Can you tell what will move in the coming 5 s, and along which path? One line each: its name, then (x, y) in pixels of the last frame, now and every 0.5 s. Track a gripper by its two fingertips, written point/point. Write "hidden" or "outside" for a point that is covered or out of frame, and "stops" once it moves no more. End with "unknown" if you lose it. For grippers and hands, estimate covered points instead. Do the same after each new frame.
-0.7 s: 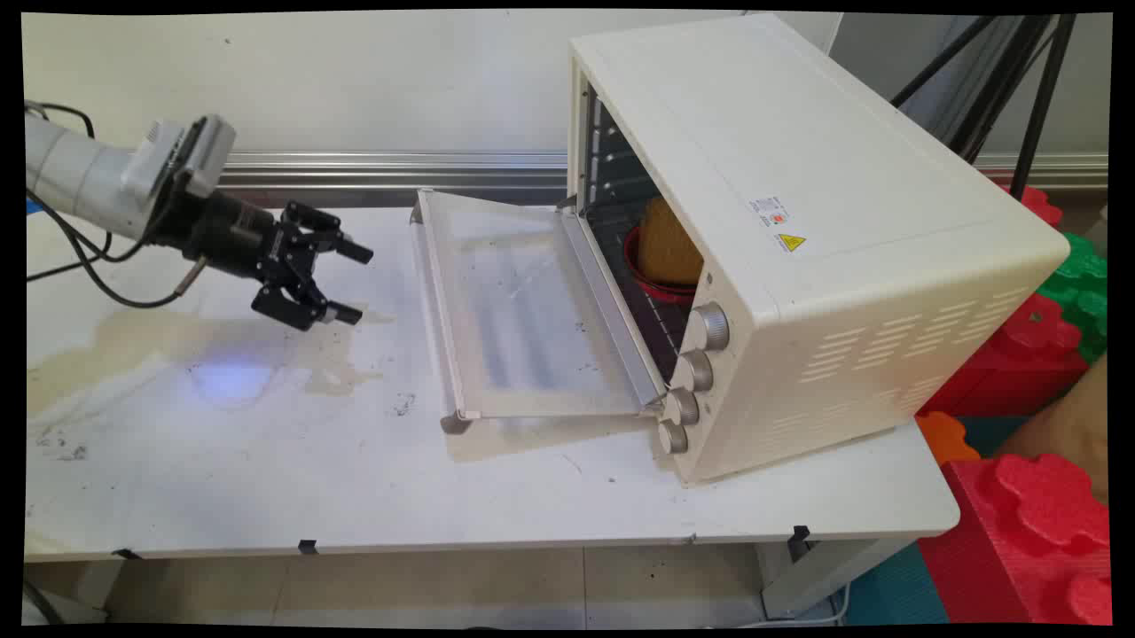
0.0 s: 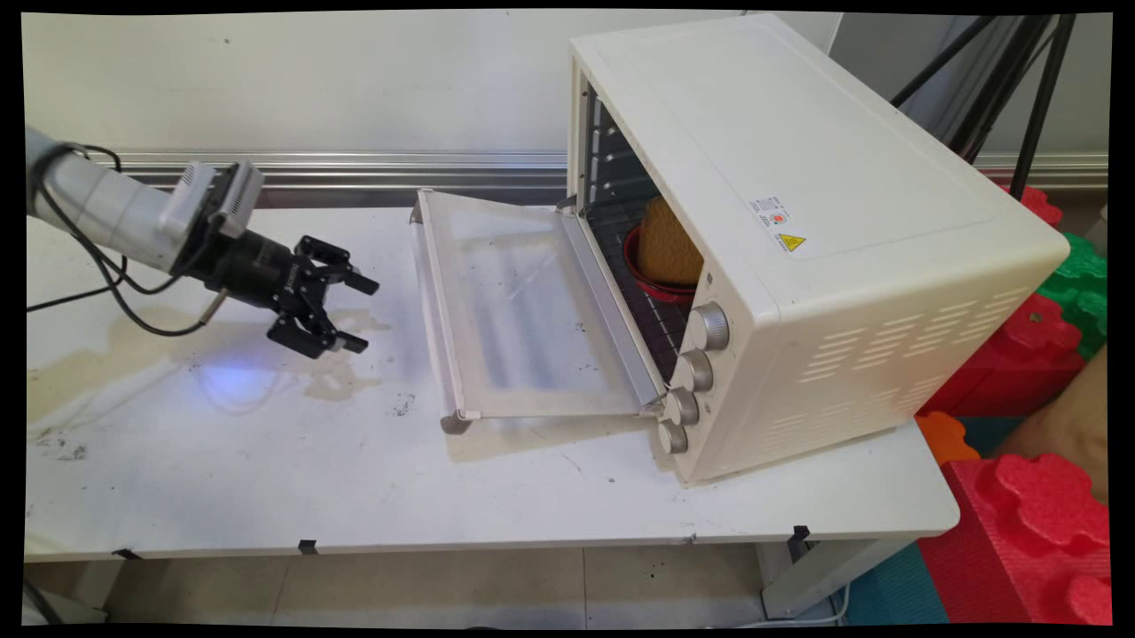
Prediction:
glass toaster oven door: (523, 308) (523, 308) (523, 308) (523, 308) (523, 308) (523, 308) (523, 308) (529, 303) (536, 285) (544, 265) (568, 244)
black robot gripper: (376, 289)/(365, 347) (389, 300)/(381, 358) (402, 312)/(395, 366) (413, 328)/(408, 357) (422, 339)/(419, 349) (430, 333)/(426, 343) (437, 327)/(434, 338) (448, 313)/(445, 324) (471, 289)/(468, 300) (497, 262)/(495, 273) (522, 228)/(520, 239)

